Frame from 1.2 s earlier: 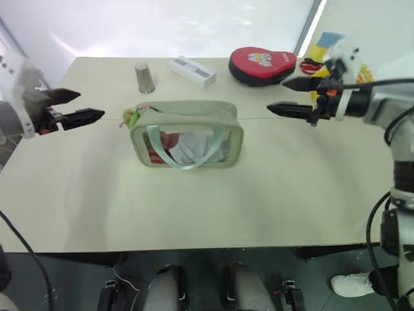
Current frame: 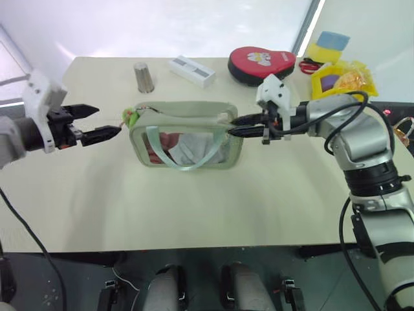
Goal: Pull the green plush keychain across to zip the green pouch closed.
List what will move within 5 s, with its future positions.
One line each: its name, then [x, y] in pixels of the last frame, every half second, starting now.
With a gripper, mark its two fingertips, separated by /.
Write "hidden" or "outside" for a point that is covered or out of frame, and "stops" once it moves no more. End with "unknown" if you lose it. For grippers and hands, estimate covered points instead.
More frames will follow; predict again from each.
green plush keychain: [131, 117] [131, 116] [137, 112] [171, 107] [178, 106] [180, 105] [180, 105] [181, 103] [218, 100] [266, 111] [260, 149]
green pouch with clear window: [187, 135] [187, 137] [186, 137] [185, 136] [188, 136] [188, 136] [188, 136] [190, 136] [193, 135] [196, 135] [196, 136]
left gripper: [100, 110]/[122, 129] [113, 106]/[130, 119] [133, 110]/[135, 114] [170, 97]/[173, 102] [138, 107]/[150, 128] [135, 122]/[143, 135] [141, 130]/[145, 132] [144, 129]/[147, 131] [147, 128]/[150, 131] [149, 128]/[152, 130] [146, 124]/[153, 132]
right gripper: [230, 122]/[227, 132] [230, 129]/[225, 137] [229, 128]/[224, 136] [228, 126]/[222, 133] [230, 123]/[224, 132] [230, 123]/[224, 132] [219, 104]/[213, 121] [193, 97]/[188, 112] [217, 98]/[213, 107] [265, 108]/[261, 113] [263, 138]/[257, 147]

